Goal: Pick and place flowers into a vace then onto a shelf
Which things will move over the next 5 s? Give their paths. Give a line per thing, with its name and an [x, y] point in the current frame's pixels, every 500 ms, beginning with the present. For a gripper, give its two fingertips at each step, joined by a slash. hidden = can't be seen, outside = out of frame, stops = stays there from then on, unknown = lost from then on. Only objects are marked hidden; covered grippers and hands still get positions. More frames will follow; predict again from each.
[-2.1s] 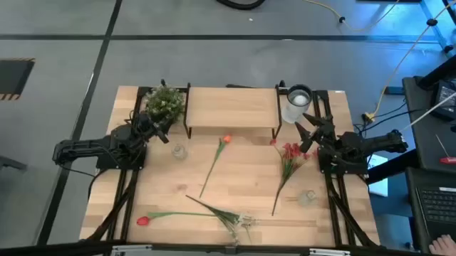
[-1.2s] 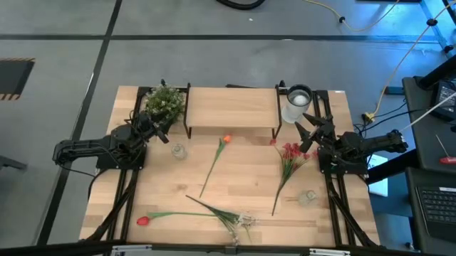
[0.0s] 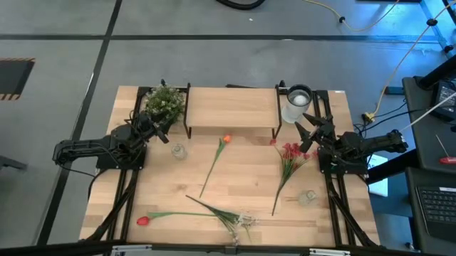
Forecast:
robot's right gripper: [295, 122]/[303, 114] [295, 122]/[303, 113] [296, 121]/[301, 115] [294, 123]/[300, 117] [295, 122]/[299, 117] [299, 121]/[301, 114] [288, 114]/[294, 108] [282, 153]/[292, 151] [280, 174]/[291, 175] [278, 180]/[288, 182] [278, 181]/[287, 183]

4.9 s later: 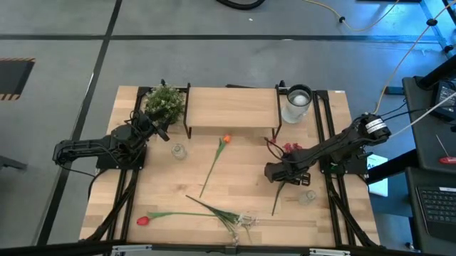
pink flower bunch: [290, 168] [290, 168] [286, 168] [267, 146] [289, 124] [315, 144] [327, 158] [326, 167] [318, 171] [306, 176] [303, 174]
robot's right gripper: [278, 180]/[287, 183] [280, 181]/[288, 182] [285, 181]/[285, 181] [266, 162]/[267, 162] [288, 150]/[288, 150] [308, 165]/[308, 164] [316, 180]/[316, 180] [319, 184]/[318, 184] [315, 185]/[314, 184] [307, 190]/[307, 190] [308, 190]/[306, 188]

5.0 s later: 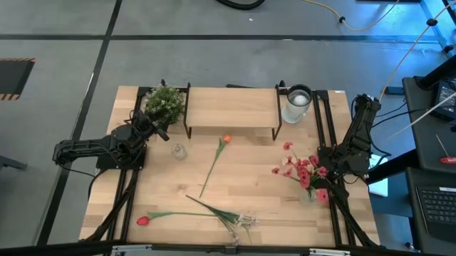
pink flower bunch: [303, 174] [307, 177] [306, 184] [307, 191] stops
robot's left gripper: [166, 108]/[173, 114] [166, 108]/[173, 114] [166, 108]/[173, 114] [166, 108]/[173, 114] [166, 108]/[173, 114] [166, 108]/[172, 114] [166, 108]/[172, 114] [166, 108]/[172, 114] [174, 116]/[178, 123] [176, 119]/[179, 127] [177, 121]/[179, 129]
robot's right gripper: [308, 190]/[306, 188] [310, 194]/[305, 187] [317, 190]/[312, 184] [322, 179]/[318, 174] [332, 141]/[326, 135] [321, 144]/[317, 135] [280, 141]/[278, 132] [232, 138]/[231, 130] [209, 145]/[209, 138] [204, 156]/[205, 150] [204, 155]/[206, 150]

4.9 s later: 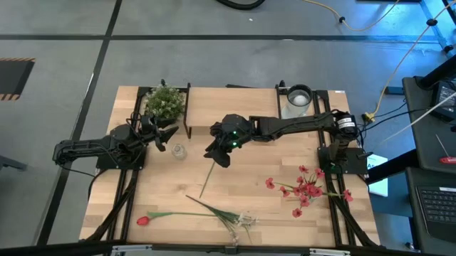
orange tulip: [216, 159] [216, 159] [216, 159] [216, 159] [216, 159] [216, 159] [213, 158] [210, 158] [207, 157] [207, 157] [209, 162]
robot's left gripper: [176, 120]/[179, 127] [178, 123]/[179, 131] [179, 126]/[180, 134] [180, 130]/[180, 139] stops
robot's right gripper: [204, 157]/[205, 152] [208, 149]/[213, 145] [207, 152]/[211, 149] [207, 159]/[212, 156] [208, 163]/[214, 161] [211, 161]/[216, 159] [212, 161]/[217, 160] [208, 161]/[210, 160] [197, 158]/[198, 158] [202, 152]/[203, 151] [205, 159]/[206, 158]

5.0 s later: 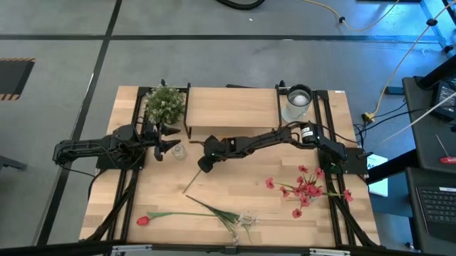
orange tulip: [209, 162] [221, 172] stops
robot's right gripper: [205, 159]/[206, 158] [219, 168]/[220, 167] [213, 170]/[213, 168] [219, 173]/[224, 166] [210, 172]/[218, 170] [212, 169]/[220, 171] [219, 167]/[226, 172] [225, 165]/[231, 170] [226, 165]/[232, 169] [229, 163]/[235, 168] [229, 163]/[236, 167]

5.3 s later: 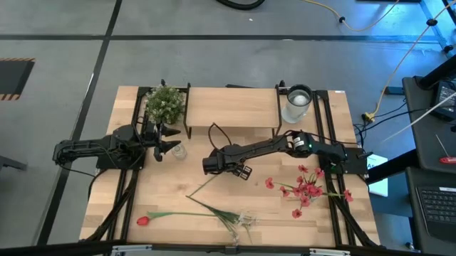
orange tulip: [221, 172] [221, 172] [221, 172] [224, 173] [223, 164] [220, 153] [245, 140] [270, 126] [308, 107] [339, 100] [346, 107]
robot's left gripper: [181, 132]/[181, 141] [181, 132]/[181, 142] [181, 133]/[181, 142] [181, 133]/[181, 142] [181, 133]/[181, 142] [181, 133]/[181, 142] [181, 132]/[181, 141] [179, 126]/[179, 134] [175, 118]/[178, 125] stops
robot's right gripper: [229, 162]/[236, 166] [230, 161]/[237, 165] [230, 161]/[237, 165] [231, 163]/[235, 166] [230, 164]/[231, 164] [218, 153]/[219, 153] [223, 135]/[223, 134] [262, 126]/[262, 126] [310, 110]/[310, 110] [337, 102]/[337, 102] [337, 130]/[337, 130]

